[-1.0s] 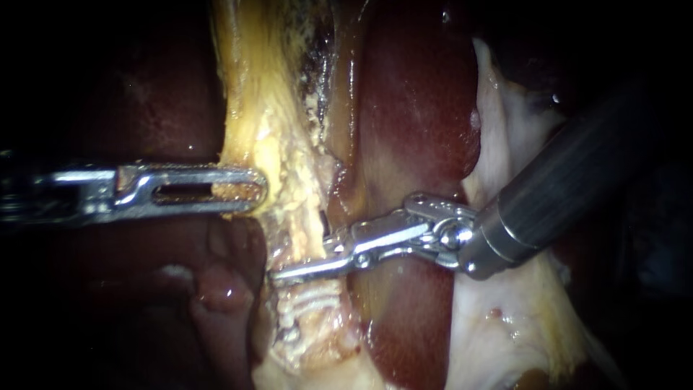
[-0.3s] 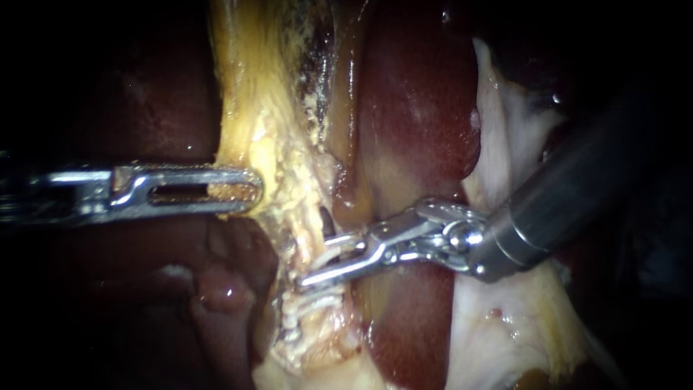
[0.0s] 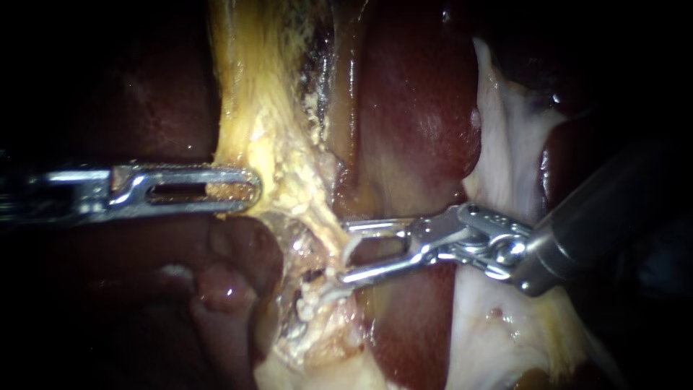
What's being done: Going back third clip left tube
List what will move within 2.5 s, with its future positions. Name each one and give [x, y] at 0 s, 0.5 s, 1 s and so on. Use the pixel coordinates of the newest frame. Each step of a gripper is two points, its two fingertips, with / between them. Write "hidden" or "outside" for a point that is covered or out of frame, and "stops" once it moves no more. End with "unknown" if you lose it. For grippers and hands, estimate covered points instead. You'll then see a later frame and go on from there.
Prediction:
white surgical clip: [349, 251] [352, 244] [310, 250] [312, 250] [316, 250] [321, 250]
yellow gallbladder with duct: [283, 155] [283, 155] [276, 155] [280, 155] [293, 155] [305, 155]
left gripper: [261, 191]/[256, 184] [259, 190]/[253, 183] [256, 190]/[251, 183] [264, 189]/[259, 182] [286, 186]/[280, 179] [307, 184]/[302, 175]
right gripper: [331, 229]/[339, 281] [382, 205]/[394, 267] [411, 194]/[425, 258] [414, 185]/[428, 254] [408, 177]/[420, 251] [402, 170]/[413, 247]

